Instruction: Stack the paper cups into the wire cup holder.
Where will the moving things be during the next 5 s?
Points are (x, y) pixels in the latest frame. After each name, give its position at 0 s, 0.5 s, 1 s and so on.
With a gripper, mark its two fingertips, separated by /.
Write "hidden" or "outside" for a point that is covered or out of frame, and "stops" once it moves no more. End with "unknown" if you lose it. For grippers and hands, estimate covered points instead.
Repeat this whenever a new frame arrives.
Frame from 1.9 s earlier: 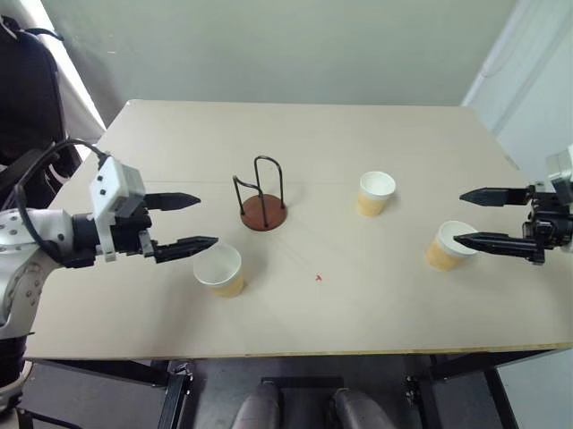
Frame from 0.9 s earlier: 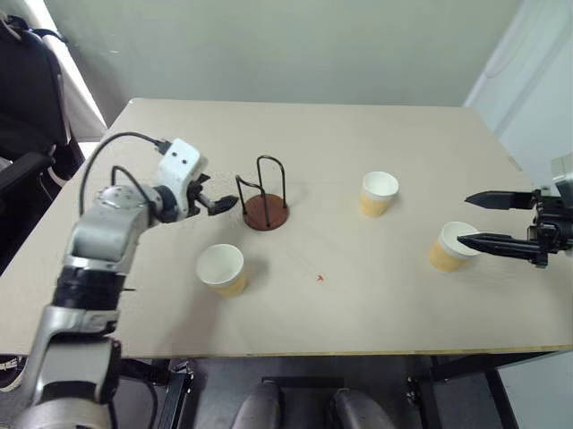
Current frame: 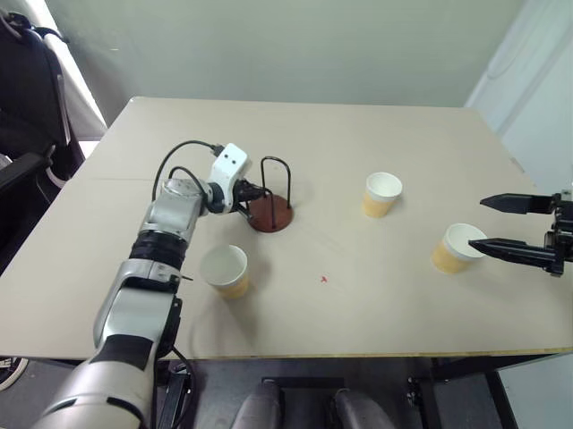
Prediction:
wire cup holder with wooden base: (268, 198) (298, 244) (323, 267) (329, 282) (329, 285) (325, 285) (322, 285) (322, 285) (318, 285) stops
yellow and white paper cup: (458, 248) (458, 248) (458, 248) (458, 248) (458, 248) (456, 246) (454, 245) (454, 245) (429, 184) (372, 198) (337, 242)
yellow and white paper cup: (382, 195) (382, 195) (382, 195) (382, 195) (382, 195) (379, 194) (376, 193) (376, 193) (372, 192) stops
yellow and white paper cup: (227, 271) (227, 271) (227, 271) (227, 271) (227, 271) (224, 271) (221, 271) (221, 271) (216, 273) stops
left gripper: (264, 189)/(266, 193) (299, 226)/(300, 230) (328, 249)/(329, 252) (335, 255)/(333, 271) (322, 241)/(314, 275) (266, 190)/(264, 240) (225, 192)/(225, 248) (217, 198)/(222, 256) (214, 198)/(221, 256) (214, 199)/(222, 255) (216, 204)/(223, 259)
right gripper: (479, 202)/(467, 242) (479, 200)/(467, 240) (478, 204)/(465, 243) (480, 203)/(467, 243) (476, 207)/(466, 249) (477, 217)/(466, 257) (468, 230)/(457, 264) (452, 241)/(445, 264) (444, 185)/(426, 204) (392, 201)/(375, 219) (362, 224)/(352, 248)

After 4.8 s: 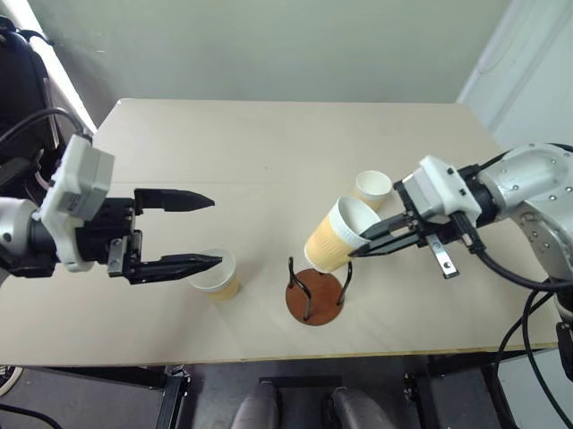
yellow and white paper cup: (342, 234) (329, 255) (317, 276) (314, 280) (314, 280) (312, 280) stops
yellow and white paper cup: (371, 192) (371, 192) (371, 192) (368, 187) (364, 178) (344, 191) (324, 234) (306, 270) stops
yellow and white paper cup: (214, 273) (214, 273) (214, 273) (214, 273) (214, 273) (211, 273) (208, 273) (206, 273) (206, 273) (206, 274) (217, 259)
left gripper: (216, 203)/(223, 258) (215, 205)/(224, 260) (215, 206)/(225, 261) (214, 207)/(225, 262) (213, 208)/(225, 265) (216, 209)/(227, 265) (219, 210)/(228, 265) (218, 217)/(226, 272) (214, 249)/(214, 298) (210, 277)/(206, 316) (218, 268)/(224, 283)
right gripper: (359, 235)/(347, 256) (366, 208)/(359, 236) (374, 181)/(371, 216) (374, 182)/(372, 207) (368, 178)/(364, 187) (356, 190)/(357, 203) (340, 230)/(348, 248) (342, 233)/(360, 269) (424, 149)/(436, 204) (488, 82)/(496, 153) (487, 87)/(489, 160)

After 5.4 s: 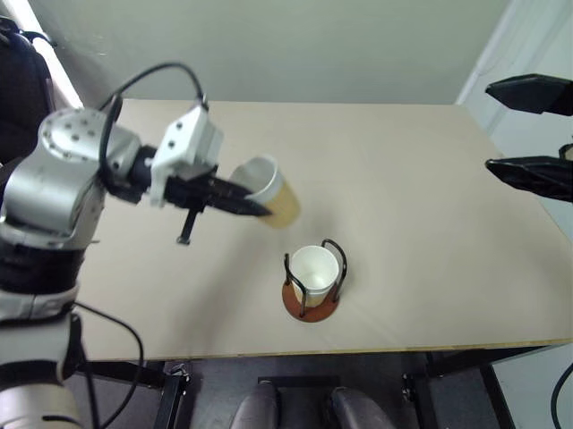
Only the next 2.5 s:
yellow and white paper cup: (266, 191) (310, 223) (309, 246) (309, 253) (311, 261) (312, 265)
left gripper: (253, 193)/(273, 214) (300, 223)/(312, 247) (303, 249)/(307, 266) (286, 216)/(289, 248) (265, 177)/(267, 223) (220, 180)/(225, 224)
right gripper: (484, 90)/(484, 164) (480, 105)/(475, 176) (483, 102)/(475, 174) (470, 136)/(465, 204) (454, 177)/(453, 242) (449, 198)/(451, 259)

